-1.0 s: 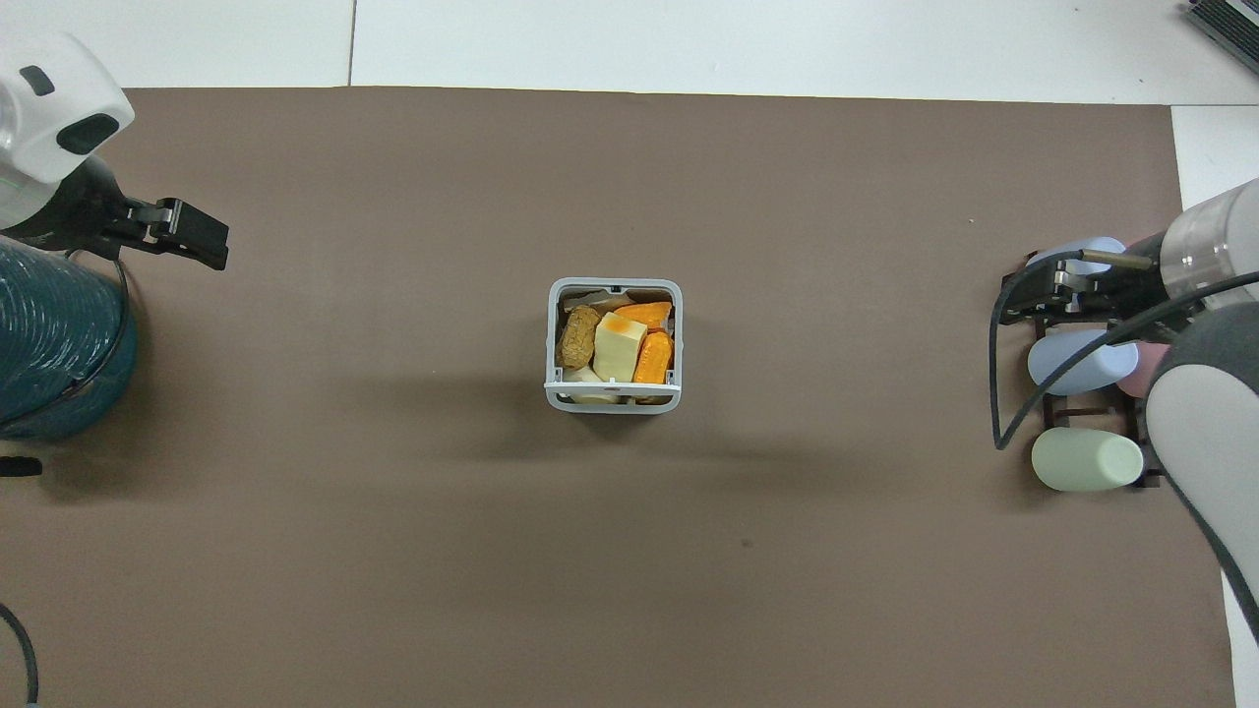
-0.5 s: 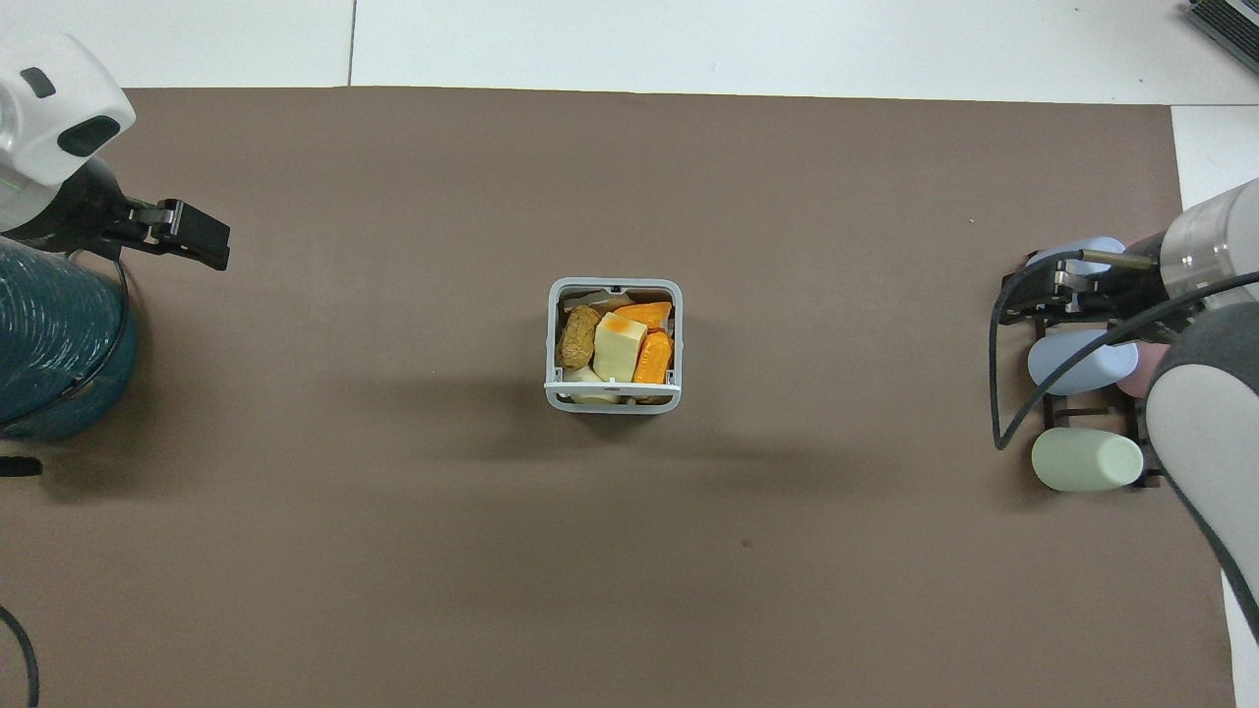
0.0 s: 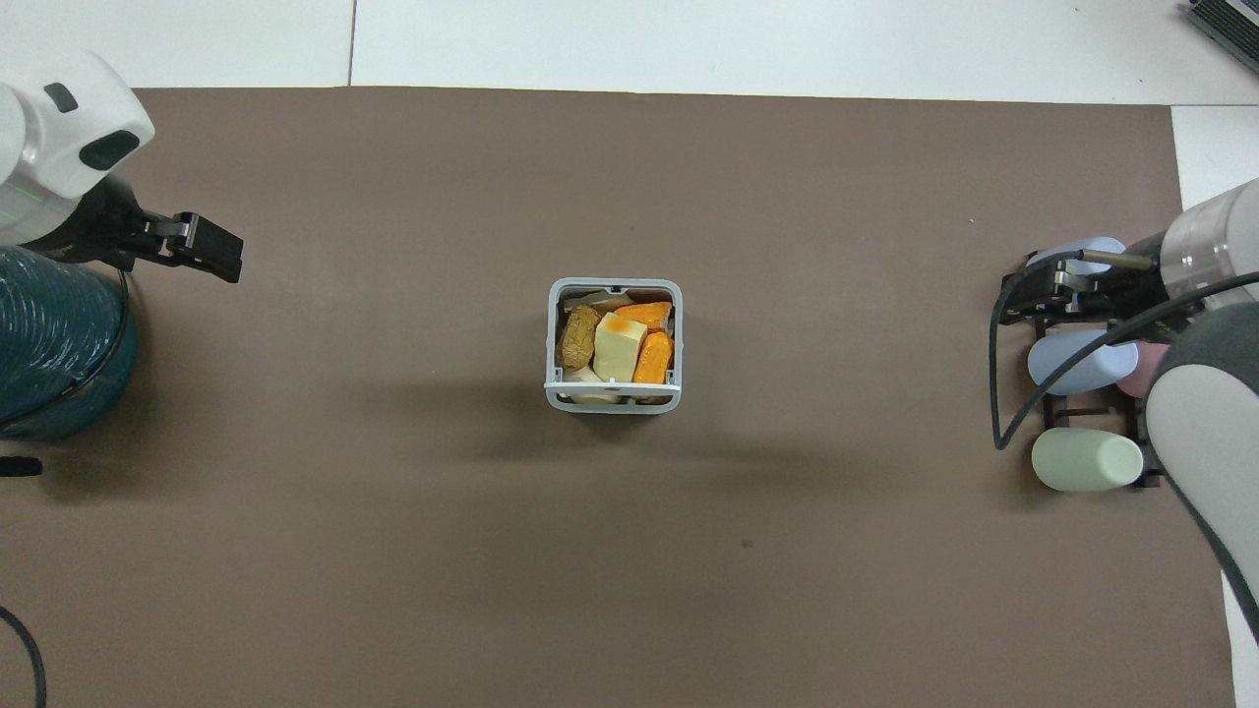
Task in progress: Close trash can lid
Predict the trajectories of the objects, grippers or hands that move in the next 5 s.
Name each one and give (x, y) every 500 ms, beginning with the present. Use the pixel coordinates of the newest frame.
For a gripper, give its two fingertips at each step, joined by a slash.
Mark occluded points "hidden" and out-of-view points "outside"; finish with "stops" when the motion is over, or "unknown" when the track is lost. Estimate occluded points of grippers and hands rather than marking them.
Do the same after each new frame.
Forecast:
white trash can lid: (614, 393) (614, 393) (614, 393) (614, 393) (614, 385) (614, 367) (614, 351) stops
robot's left gripper: (316, 287)/(218, 280) (422, 358)/(357, 349) (514, 410)/(464, 407) (579, 419)/(554, 420) (606, 375)/(595, 376) (606, 346)/(605, 346) (615, 329)/(614, 329) (628, 310)/(627, 310) (629, 307)/(628, 307) (574, 294)/(573, 294) (375, 262)/(374, 262)

